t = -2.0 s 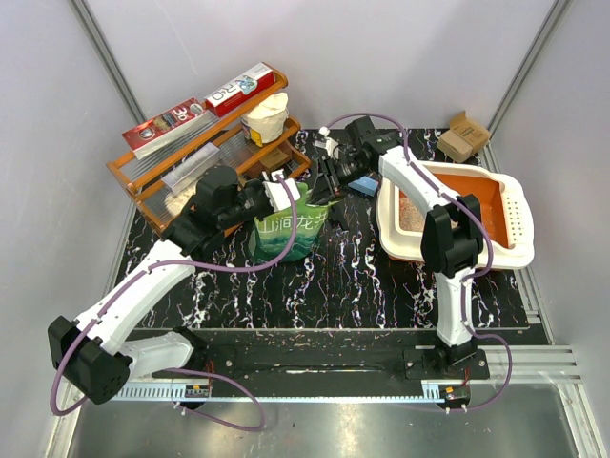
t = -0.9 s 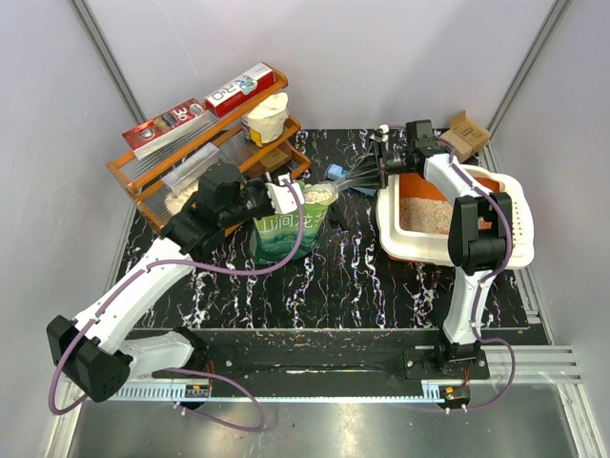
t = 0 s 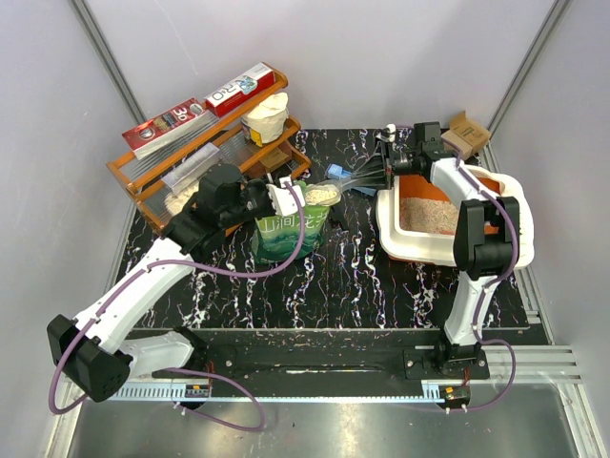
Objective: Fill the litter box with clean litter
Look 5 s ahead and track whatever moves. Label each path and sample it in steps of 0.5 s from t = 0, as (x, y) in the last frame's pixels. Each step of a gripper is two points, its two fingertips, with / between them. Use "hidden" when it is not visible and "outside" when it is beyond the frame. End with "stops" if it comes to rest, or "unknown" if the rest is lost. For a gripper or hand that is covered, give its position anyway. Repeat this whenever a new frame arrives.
clear plastic scoop: (339, 188) (346, 184) (354, 180) (367, 173) (389, 164) (413, 162) (440, 176) (467, 191) (494, 204) (503, 218) (472, 221)
robot's right gripper: (352, 178)/(353, 183) (369, 174)/(368, 178) (379, 172)/(378, 177) (392, 165)/(391, 170) (414, 159)/(413, 164) (437, 160)/(436, 164) (460, 165)/(458, 170) (498, 181)/(497, 186) (512, 206)/(514, 212) (522, 215)/(525, 220) (501, 221)/(505, 225)

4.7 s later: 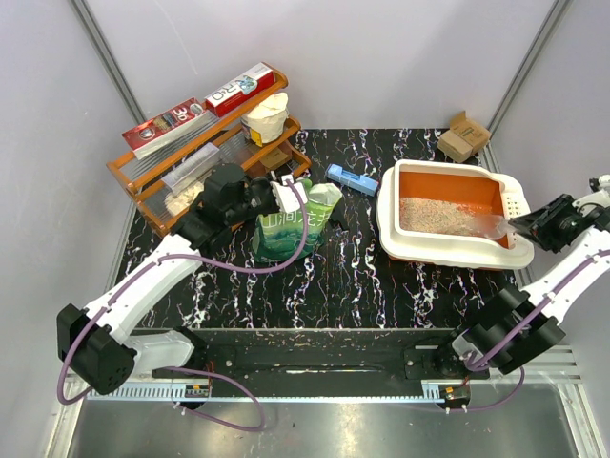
green litter bag: (294, 220) (294, 220) (293, 220) (290, 219) (285, 218) stops
clear plastic scoop: (499, 226) (447, 217) (449, 188) (413, 184) (361, 198) hidden hidden hidden (381, 267) (378, 267) (375, 264)
robot's left gripper: (294, 183)/(294, 183) (294, 185)/(294, 185) (294, 184)/(294, 184) (280, 178)/(280, 178) (263, 184)/(263, 184) (253, 186)/(253, 186) (253, 187)/(253, 187) (255, 188)/(255, 188) (258, 185)/(258, 185) (259, 185)/(259, 185) (247, 156)/(265, 179)
robot's right gripper: (513, 223)/(517, 228) (461, 212)/(465, 214) (479, 176)/(486, 176) (426, 162)/(431, 161) (367, 193)/(372, 189) (363, 205)/(366, 199) (369, 221)/(370, 215) (369, 262)/(368, 246) (378, 286)/(378, 262) (381, 294)/(383, 269) (331, 211)/(345, 187)

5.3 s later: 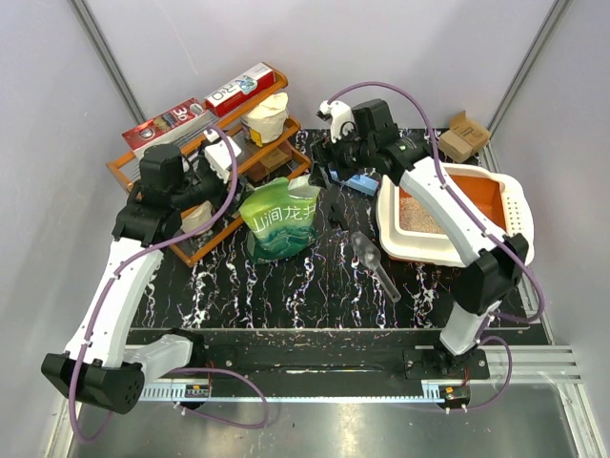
green litter bag: (281, 219) (283, 219) (282, 220) (281, 222) (280, 225) (278, 228) (277, 230) stops
robot's left gripper: (235, 168)/(254, 189) (245, 181)/(259, 199) (254, 193)/(254, 193) (252, 196)/(252, 196) (251, 199)/(251, 199) (240, 170)/(254, 193) (234, 135)/(253, 150) (255, 156)/(269, 171) (272, 171)/(282, 185) (288, 180)/(293, 191) (295, 188)/(298, 197)
robot's right gripper: (311, 181)/(330, 168) (312, 188)/(321, 184) (312, 186)/(312, 186) (313, 189)/(313, 189) (312, 187)/(312, 187) (321, 187)/(335, 173) (336, 213)/(344, 198) (328, 215)/(330, 204) (305, 224)/(306, 214) (301, 224)/(302, 220) (305, 217)/(305, 217)

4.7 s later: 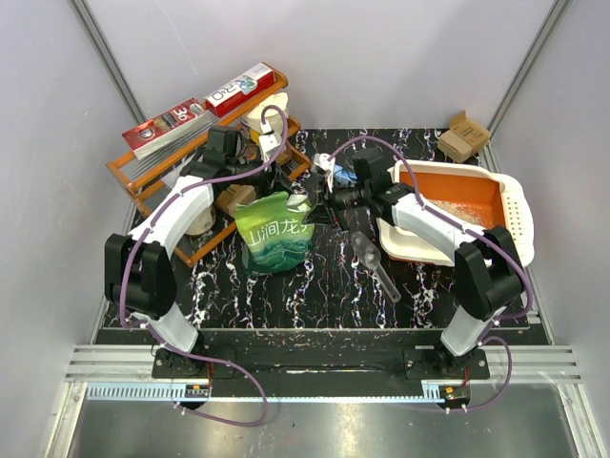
robot's left gripper: (292, 184)/(296, 194) (297, 190)/(299, 199) (301, 187)/(304, 196) (306, 195)/(307, 201) (306, 199)/(307, 203) (304, 191)/(306, 196) (305, 194)/(307, 200) (306, 194)/(308, 200) (308, 195)/(309, 200) (308, 195)/(309, 199) (291, 168)/(296, 175)
robot's right gripper: (303, 221)/(303, 219) (304, 216)/(304, 216) (304, 217)/(304, 217) (306, 212)/(308, 206) (304, 215)/(308, 203) (305, 211)/(308, 204) (302, 211)/(302, 208) (315, 209)/(320, 194) (307, 211)/(310, 195) (300, 212)/(300, 199) (296, 202)/(296, 194)

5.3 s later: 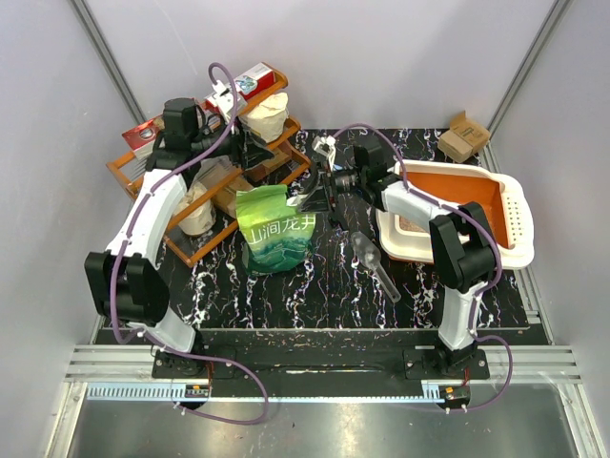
green litter bag: (275, 230) (276, 230) (279, 230) (281, 228) (289, 221) (299, 214) stops
robot's left gripper: (266, 143)/(274, 153) (239, 159)/(250, 171) (212, 201)/(231, 215) (248, 190)/(262, 202) (265, 184)/(265, 184) (265, 178)/(273, 182) (282, 186)/(285, 189) (285, 195)/(285, 195) stops
robot's right gripper: (297, 211)/(296, 203) (295, 207)/(295, 207) (297, 207)/(297, 207) (299, 206)/(299, 206) (314, 198)/(314, 198) (322, 194)/(322, 194) (322, 194)/(322, 194) (324, 196)/(326, 191) (322, 200)/(323, 191) (316, 202)/(317, 193) (316, 202)/(316, 199)

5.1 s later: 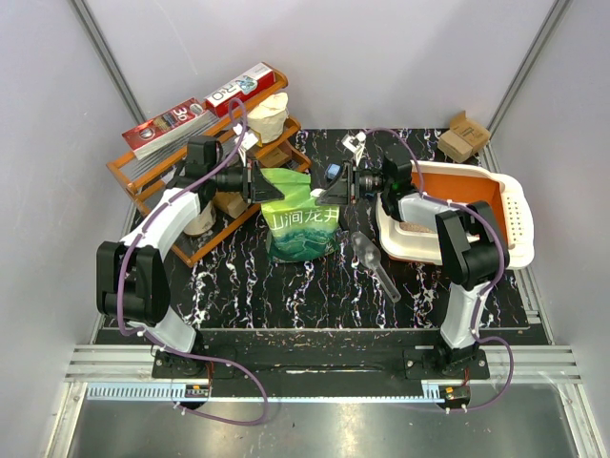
green litter bag: (299, 217) (300, 217) (300, 218) (301, 220) (302, 225) (303, 230) (308, 229) (315, 223) stops
robot's left gripper: (284, 195)/(284, 195) (280, 190)/(281, 191) (279, 191)/(279, 191) (279, 198)/(279, 198) (281, 206)/(281, 206) (283, 214)/(283, 214) (275, 208)/(279, 206) (285, 177)/(291, 191) (321, 199)/(320, 217) (321, 206)/(320, 210) (321, 206)/(321, 208)
robot's right gripper: (316, 202)/(315, 199) (315, 197)/(315, 197) (318, 199)/(318, 199) (319, 201)/(319, 201) (322, 208)/(322, 208) (323, 209)/(323, 209) (331, 205)/(331, 205) (334, 203)/(334, 203) (334, 203)/(334, 203) (334, 202)/(334, 202) (348, 171)/(351, 178)

